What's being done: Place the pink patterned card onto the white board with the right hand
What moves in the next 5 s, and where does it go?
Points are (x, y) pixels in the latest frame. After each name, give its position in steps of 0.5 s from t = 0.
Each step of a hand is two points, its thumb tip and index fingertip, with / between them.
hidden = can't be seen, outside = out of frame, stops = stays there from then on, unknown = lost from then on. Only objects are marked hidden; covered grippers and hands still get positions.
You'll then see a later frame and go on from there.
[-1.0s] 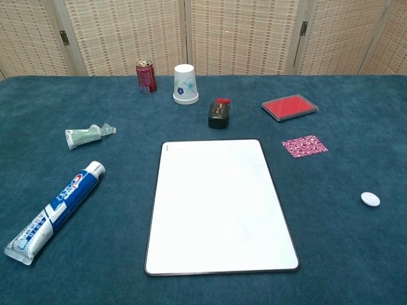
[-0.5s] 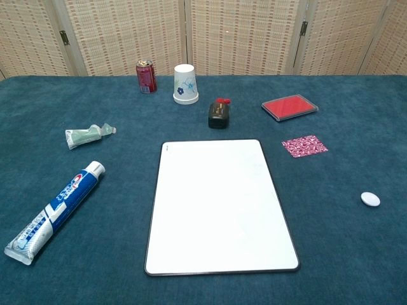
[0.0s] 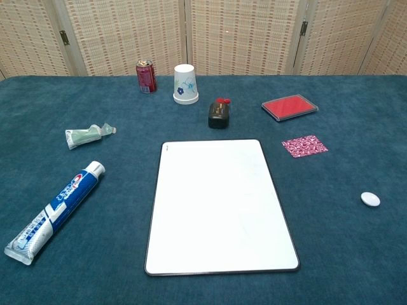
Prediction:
pink patterned card: (305, 146) (305, 146) (305, 146) (305, 146) (305, 146) (305, 146) (307, 148) (305, 146) (277, 146) (234, 166) (230, 172)
right robot hand: outside (375, 138)/(350, 110) (332, 147)/(311, 120) (317, 153)/(298, 129) (315, 155)/(297, 132) (314, 156)/(297, 136) (316, 156)/(301, 138) (316, 154)/(300, 136) (290, 155)/(272, 135) (252, 171)/(230, 146) (284, 167)/(252, 126)

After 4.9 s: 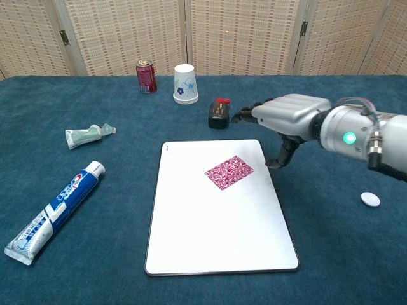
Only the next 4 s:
round white magnet: (370, 199) (370, 199) (370, 199) (370, 199) (370, 199) (370, 199) (346, 185) (276, 170) (239, 169)
right robot hand: (268, 163)/(235, 119) (349, 184)/(321, 154) (382, 200)/(360, 178) (383, 210)/(363, 191) (378, 209)/(362, 193) (376, 209)/(362, 194) (350, 194)/(338, 180) (280, 177)/(268, 163) (245, 173)/(229, 155)

